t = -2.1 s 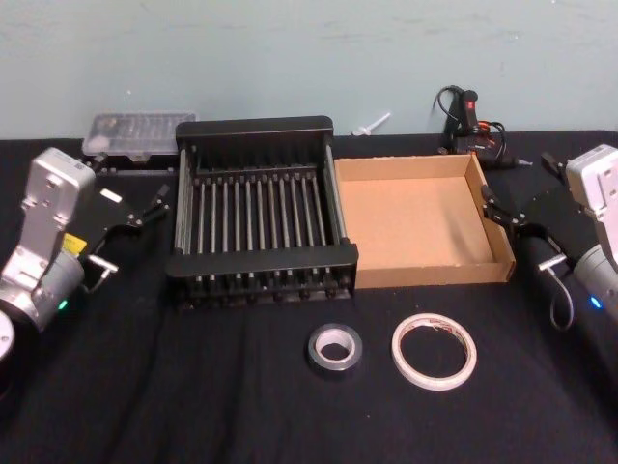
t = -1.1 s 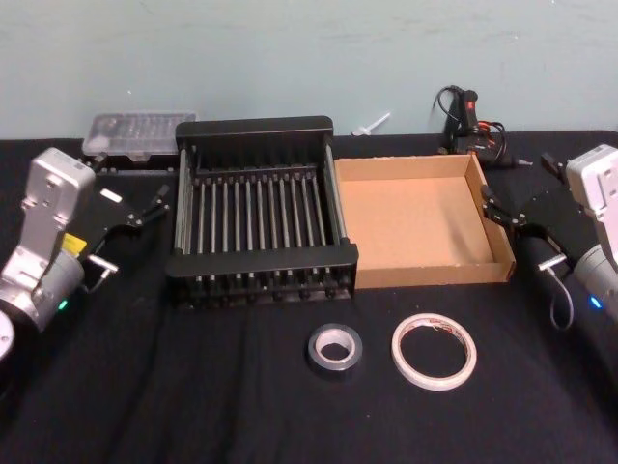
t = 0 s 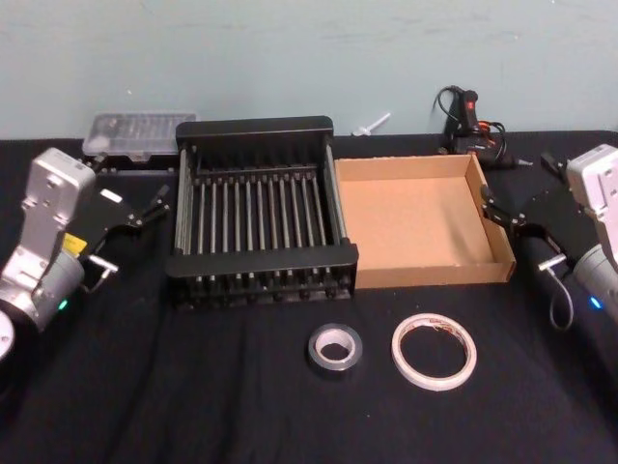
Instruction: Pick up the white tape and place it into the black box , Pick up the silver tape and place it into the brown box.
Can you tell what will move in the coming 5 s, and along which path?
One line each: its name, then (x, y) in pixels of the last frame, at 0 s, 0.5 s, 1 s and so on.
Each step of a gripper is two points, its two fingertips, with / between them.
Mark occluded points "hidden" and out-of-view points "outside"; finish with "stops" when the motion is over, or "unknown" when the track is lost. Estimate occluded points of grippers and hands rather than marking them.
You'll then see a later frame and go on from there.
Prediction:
robot's right gripper: (489, 187)/(545, 159) (476, 201)/(531, 174) (462, 243)/(516, 215) (451, 306)/(502, 277) (447, 344)/(497, 316) (445, 348)/(494, 321) (442, 345)/(490, 319) (440, 342)/(488, 316) (439, 344)/(487, 316) (438, 345)/(487, 318) (443, 341)/(480, 320)

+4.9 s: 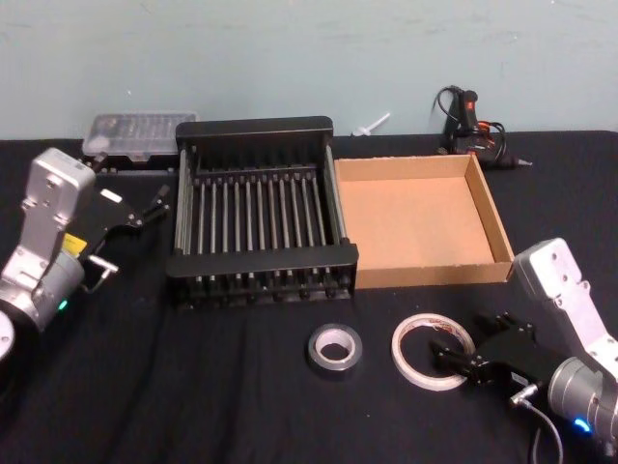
white tape roll: (435, 352) (435, 352) (437, 355) (441, 338) (433, 292) (413, 235) (394, 179) (337, 159) (297, 171) (291, 185) (295, 211)
robot's right gripper: (441, 343)/(482, 319) (453, 336)/(472, 325) (462, 333)/(467, 330) (465, 315)/(471, 312) (481, 262)/(486, 259) (471, 191)/(477, 188) (421, 142)/(426, 138) (351, 126)/(355, 121) (309, 146)/(313, 141) (306, 150)/(310, 146) (298, 155)/(314, 138)

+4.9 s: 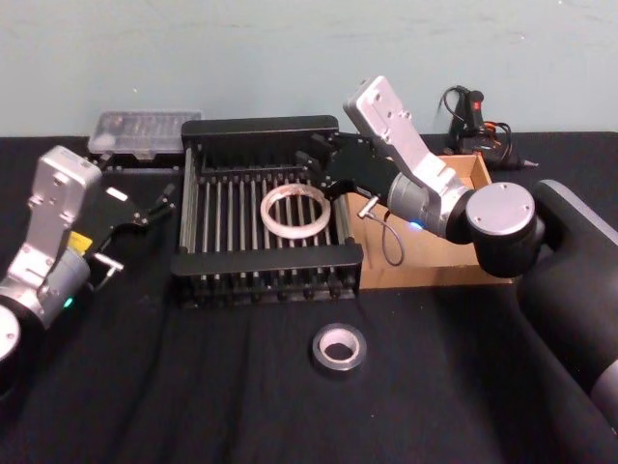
robot's right gripper: (299, 153)/(313, 140) (290, 162)/(321, 130) (286, 166)/(325, 127) (302, 158)/(342, 119) (346, 171)/(389, 130) (372, 248)/(413, 203) (362, 315)/(399, 270) (345, 333)/(380, 289) (332, 333)/(366, 289) (326, 337)/(359, 294) (327, 342)/(360, 298)

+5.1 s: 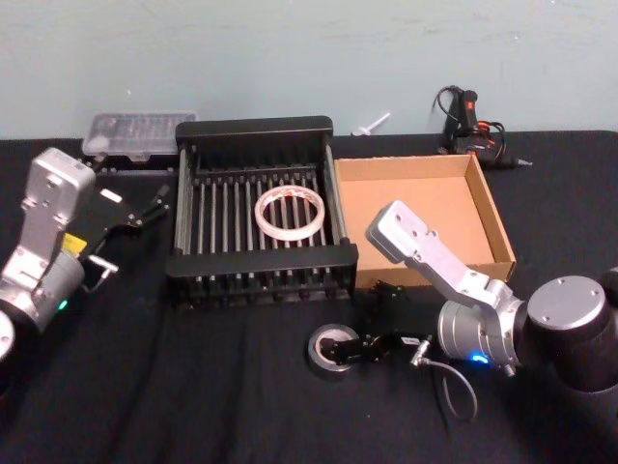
silver tape roll: (335, 351) (340, 347) (345, 339) (343, 339) (344, 330) (369, 294) (410, 241) (434, 182) (415, 158) (403, 180) (399, 189)
robot's right gripper: (327, 342)/(360, 298) (331, 335)/(355, 303) (340, 325)/(350, 313) (343, 322)/(349, 314) (343, 314)/(349, 305) (359, 283)/(365, 274) (418, 219)/(426, 211) (442, 164)/(451, 158) (427, 144)/(436, 140) (413, 169)/(421, 165) (411, 177)/(419, 172)

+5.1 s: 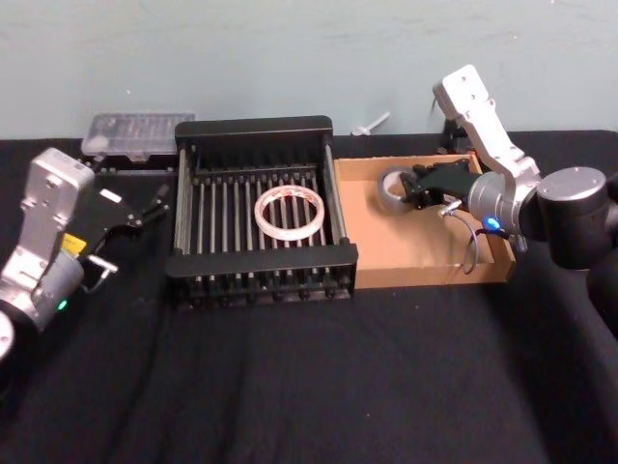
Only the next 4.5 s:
silver tape roll: (399, 190) (403, 206) (403, 206) (405, 207) stops
robot's right gripper: (410, 177)/(420, 172) (399, 181)/(428, 165) (392, 185)/(436, 162) (395, 170)/(441, 146) (409, 167)/(460, 138) (410, 189)/(461, 160) stops

